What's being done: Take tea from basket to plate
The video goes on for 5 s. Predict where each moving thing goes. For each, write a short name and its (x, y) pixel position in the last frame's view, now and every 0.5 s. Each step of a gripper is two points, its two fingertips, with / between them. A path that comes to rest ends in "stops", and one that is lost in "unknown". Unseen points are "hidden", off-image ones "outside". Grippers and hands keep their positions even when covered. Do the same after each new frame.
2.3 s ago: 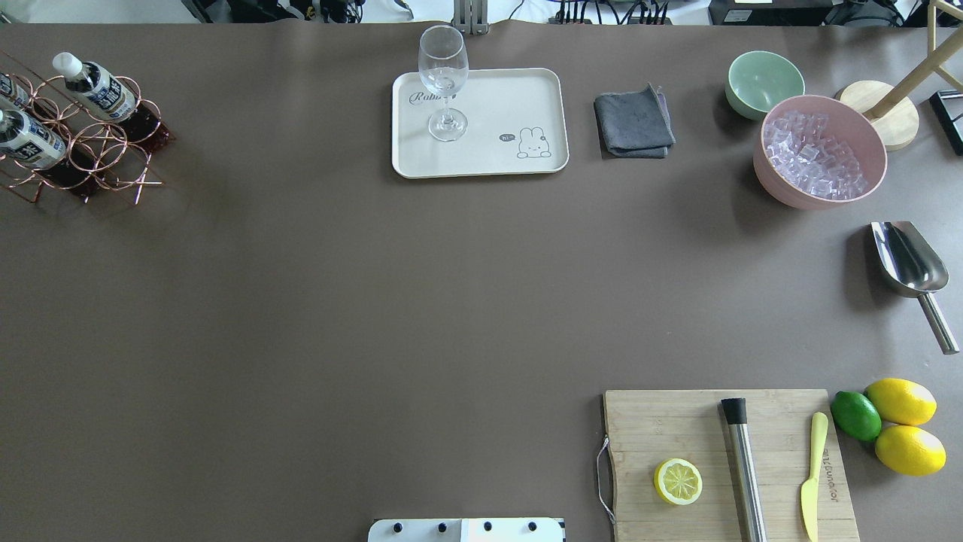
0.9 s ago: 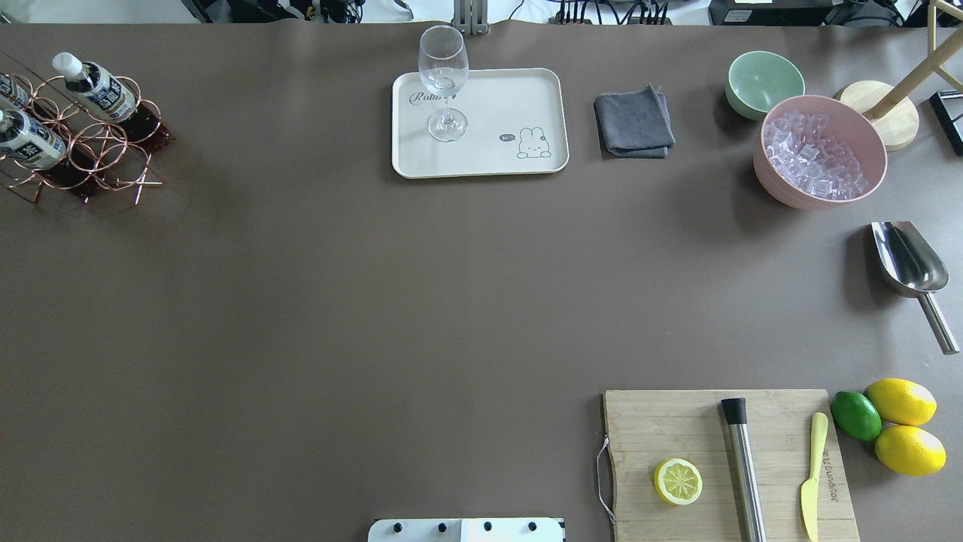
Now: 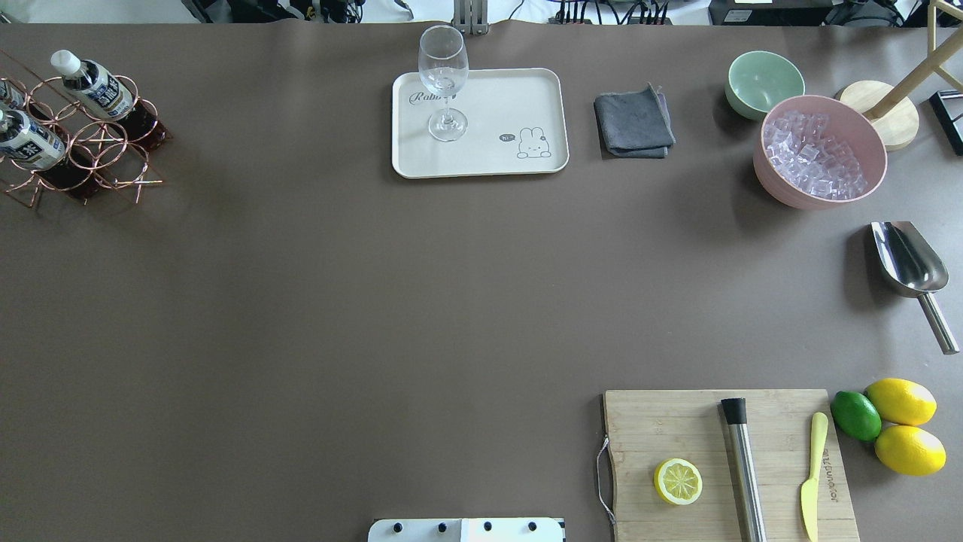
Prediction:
copper wire basket: (71, 132) (62, 133) (63, 114) (72, 106) (96, 108) (182, 149) (285, 191) (361, 222) (403, 244) (433, 267) (452, 297)
tea bottle with white cap: (110, 99) (108, 96) (109, 72) (124, 65) (157, 68) (253, 107) (355, 149) (431, 182) (473, 207) (504, 232) (523, 266)
tea bottle with white cap: (42, 152) (31, 149) (31, 126) (43, 119) (73, 123) (172, 165) (281, 209) (359, 242) (400, 264) (430, 287) (449, 318)
tea bottle with white cap: (14, 105) (4, 108) (2, 89) (9, 77) (28, 75) (110, 113) (218, 157) (299, 187) (345, 207) (377, 228) (396, 259)
robot's left gripper: outside outside outside outside outside (84, 1)/(84, 19) (220, 63)/(221, 81) (319, 112)/(319, 131) (387, 144)/(387, 163) (426, 188)/(426, 207) (441, 221)/(440, 240)
robot's right gripper: outside outside outside outside outside outside outside (918, 177)/(950, 142) (803, 162)/(829, 122) (718, 163)/(745, 122) (658, 179)/(687, 138)

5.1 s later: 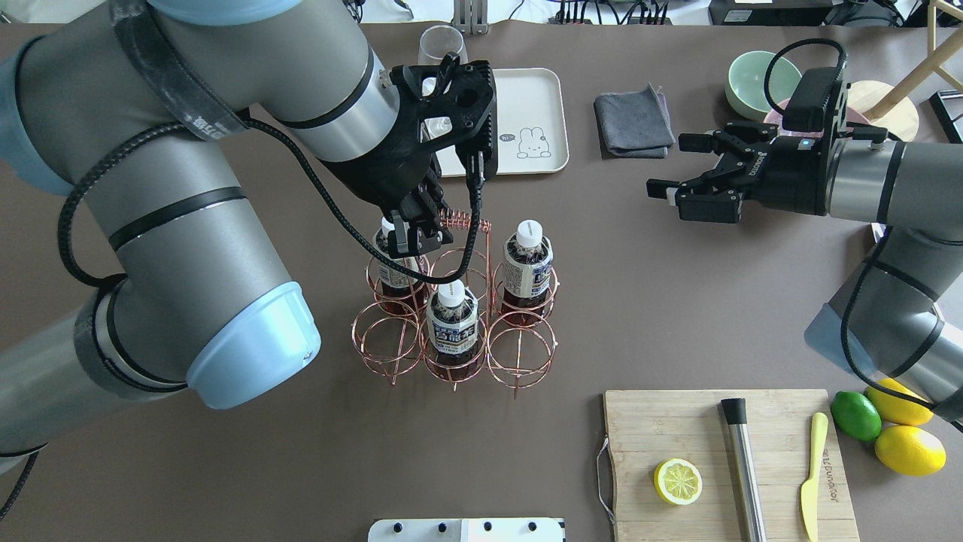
copper wire basket: (456, 306) (455, 301) (454, 300) (454, 303) (454, 307) (454, 308) (454, 308) (455, 307) (455, 306) (453, 297) (441, 266)
tea bottle with white cap: (527, 275) (524, 270) (522, 268) (521, 272) (521, 276) (521, 276) (521, 274) (522, 264) (527, 229) (543, 170) (562, 82)
tea bottle with white cap: (453, 327) (452, 323) (451, 322) (451, 327) (451, 331) (451, 333) (451, 333) (452, 333) (452, 332) (451, 321) (440, 288)
tea bottle with white cap: (400, 268) (397, 263) (396, 262) (396, 266) (396, 270) (396, 271) (396, 271) (396, 271) (396, 269) (393, 262) (378, 236)
robot's left gripper: (442, 223)/(441, 241) (441, 228)/(441, 246) (430, 232)/(431, 250) (428, 230)/(428, 248) (428, 230)/(429, 248) (429, 230)/(429, 248) (428, 230)/(428, 248) (428, 230)/(429, 248) (428, 230)/(429, 248) (423, 220)/(423, 238) (397, 180)/(398, 198)
robot's right gripper: (646, 185)/(676, 143) (591, 207)/(622, 163) (546, 235)/(578, 188) (512, 244)/(548, 197) (500, 244)/(538, 198) (499, 248)/(533, 208) (506, 249)/(533, 216) (504, 237)/(519, 220) (512, 159)/(529, 141) (541, 69)/(560, 54) (548, 24)/(566, 11)

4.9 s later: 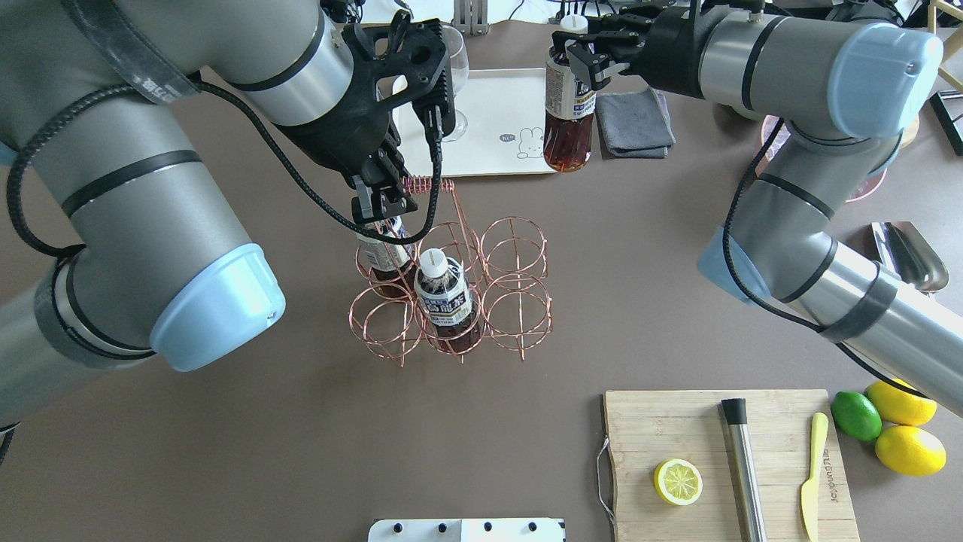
copper wire basket: (448, 279) (422, 234) (397, 216) (311, 135) (180, 120) (80, 110) (59, 95) (54, 93) (53, 103) stops
tea bottle with white cap: (570, 96) (540, 45) (533, 34) (531, 56) (536, 73) (528, 74) stops
tea bottle with white cap: (447, 301) (422, 255) (395, 239) (309, 157) (172, 131) (56, 120) (30, 103) (24, 99) (23, 108) stops
tea bottle with white cap: (387, 250) (356, 201) (325, 193) (232, 117) (90, 100) hidden hidden hidden (2, 81) stops
robot's left gripper: (405, 191)/(405, 209) (375, 148)/(377, 167) (288, 74)/(291, 92) outside outside outside outside outside outside outside outside
robot's right gripper: (555, 39)/(574, 25) outside outside (523, 17)/(540, 9) (525, 21)/(544, 13) (504, 22)/(550, 4) outside outside outside (888, 7)/outside outside

